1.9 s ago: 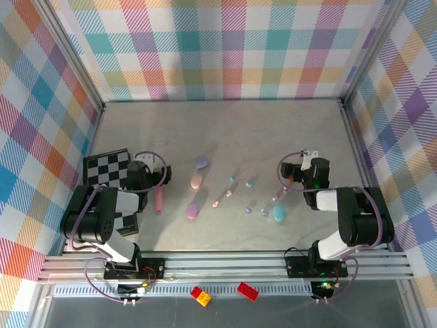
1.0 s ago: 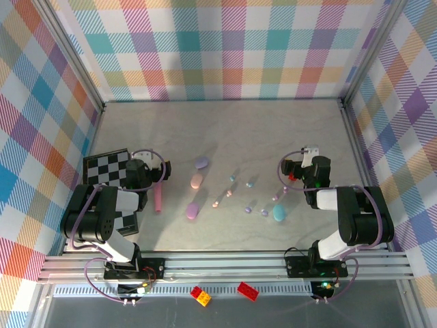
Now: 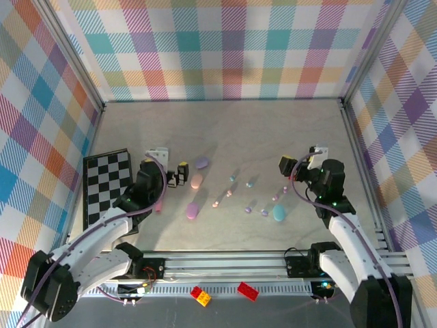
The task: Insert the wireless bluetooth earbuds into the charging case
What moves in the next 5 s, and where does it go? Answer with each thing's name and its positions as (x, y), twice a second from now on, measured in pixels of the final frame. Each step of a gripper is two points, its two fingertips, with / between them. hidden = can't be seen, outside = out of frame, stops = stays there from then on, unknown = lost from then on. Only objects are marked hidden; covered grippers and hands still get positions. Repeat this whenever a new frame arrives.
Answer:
pink-purple charging case: (192, 211) (192, 211) hidden hidden hidden (221, 194) (230, 196) (234, 196) (240, 180) (245, 168) (246, 166)
robot's left gripper: (157, 161)/(182, 163) (169, 194)/(191, 198) (178, 211)/(196, 215) (187, 211)/(203, 215) (192, 209)/(201, 212) (210, 194)/(217, 201) (228, 193)/(231, 202) (233, 193)/(236, 203) (229, 172)/(241, 193) (235, 161)/(245, 183) (242, 160)/(248, 178)
robot's right gripper: (283, 157)/(305, 157) (261, 183)/(280, 182) (257, 187)/(277, 186) (258, 186)/(277, 185) (259, 185)/(279, 187) (252, 179)/(267, 183) (240, 193)/(247, 198) (238, 195)/(241, 197) (245, 182)/(246, 184) (251, 164)/(251, 167) (251, 163)/(251, 165)

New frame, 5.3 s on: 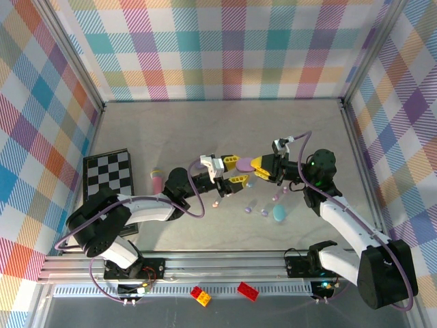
pink-purple charging case: (246, 165) (246, 166) (245, 168) (238, 168) (235, 169) (233, 168) (232, 167) stops
robot's left gripper: (244, 162)/(249, 176) (246, 164)/(249, 173) (245, 165)/(248, 174) (235, 166)/(238, 175) (233, 169)/(236, 177) (233, 169)/(235, 178) (233, 170)/(235, 178) (228, 168)/(231, 176) stops
robot's right gripper: (252, 164)/(251, 166) (252, 164)/(251, 167) (253, 158)/(255, 166) (245, 172)/(258, 160) (236, 175)/(247, 156) (236, 166)/(249, 146) (236, 162)/(251, 142) (268, 162)/(285, 158) (268, 186)/(281, 193) (270, 189)/(280, 197) (269, 190)/(277, 197)

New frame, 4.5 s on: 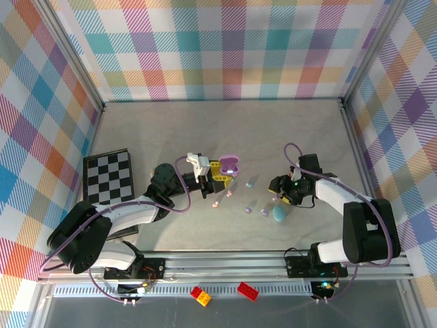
pink-purple earbud: (275, 198) (274, 198) (272, 198) (271, 197) (270, 196) hidden hidden (233, 174) stops
robot's right gripper: (270, 189)/(280, 197) (269, 190)/(277, 197) (269, 192)/(275, 197) (268, 192)/(272, 196) (269, 193)/(271, 195) (269, 177)/(271, 178) (253, 161)/(256, 159) (237, 166)/(239, 164) (232, 168)/(233, 166) (232, 171)/(235, 167) (246, 163)/(255, 156)

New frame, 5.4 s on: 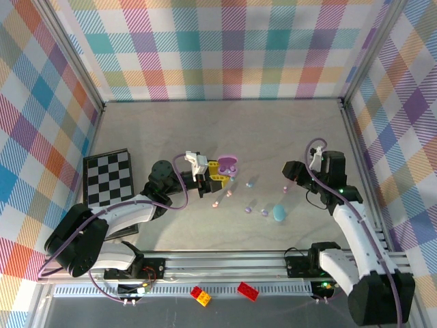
pink-purple charging case: (227, 165) (227, 166) (227, 167) (227, 167) (227, 167) (226, 166) (226, 166) (225, 165) (222, 162) (209, 154) (196, 147)
pink-purple earbud: (233, 169) (233, 169) (232, 170) (232, 170) (232, 170) (232, 169) (231, 169) (231, 168) (227, 165) (214, 157) (203, 149)
robot's left gripper: (226, 168)/(228, 176) (225, 168)/(227, 177) (225, 169)/(227, 177) (225, 169)/(227, 178) (225, 169)/(227, 178) (225, 169)/(227, 178) (226, 169)/(228, 177) (225, 168)/(227, 176) (222, 166)/(225, 174) (206, 158)/(210, 165) (195, 150)/(200, 157)
robot's right gripper: (284, 168)/(295, 173) (279, 184)/(290, 190) (273, 185)/(282, 191) (275, 178)/(285, 183) (275, 178)/(285, 182) (274, 179)/(284, 183) (270, 183)/(280, 187) (263, 186)/(273, 190) (258, 190)/(268, 193) (260, 185)/(272, 184) (263, 190)/(270, 186)

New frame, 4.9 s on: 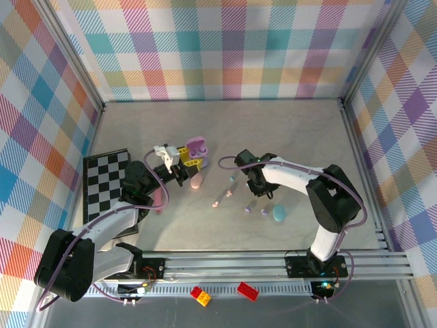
pink-purple charging case: (197, 148) (195, 147) (195, 147) (200, 147) (214, 148) (229, 152) (244, 155) stops
pink-purple earbud: (203, 149) (201, 148) (201, 148) (206, 149) (217, 150) hidden hidden hidden hidden hidden hidden
robot's left gripper: (196, 151)/(201, 158) (194, 150)/(199, 157) (195, 150)/(200, 157) (197, 150)/(202, 157) (215, 151)/(220, 159) (236, 154)/(241, 161) (243, 155)/(247, 163) stops
robot's right gripper: (263, 190)/(270, 187) (264, 192)/(269, 189) (266, 191)/(269, 189) (262, 184)/(265, 182) (253, 162)/(255, 162) (243, 153)/(245, 154) (242, 154)/(245, 154) (242, 155)/(244, 155) (242, 154)/(247, 155) (244, 151)/(251, 150) (237, 133)/(246, 132)

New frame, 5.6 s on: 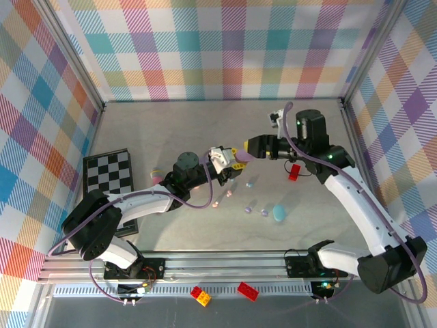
pink-purple charging case: (244, 155) (244, 154) (244, 152) (246, 153) (257, 156) stops
peach charging case: (197, 180) (197, 180) (197, 180) (197, 180) hidden hidden hidden hidden hidden hidden (231, 177)
robot's left gripper: (241, 155)/(245, 163) (242, 153)/(246, 161) (242, 151)/(247, 159) (237, 145)/(249, 166) (220, 157)/(235, 178) (199, 163)/(219, 175) (182, 168)/(204, 173) (185, 181)/(201, 185) (190, 182)/(198, 184) (210, 174)/(216, 179) (231, 177)/(234, 185)
robot's right gripper: (245, 145)/(255, 144) (247, 149)/(253, 157) (245, 147)/(246, 153) (249, 148)/(250, 151) (257, 153)/(260, 157) (257, 153)/(260, 157) (263, 142)/(274, 150) (268, 150)/(281, 158) (268, 150)/(280, 157) (257, 161)/(267, 168) (246, 170)/(253, 175)

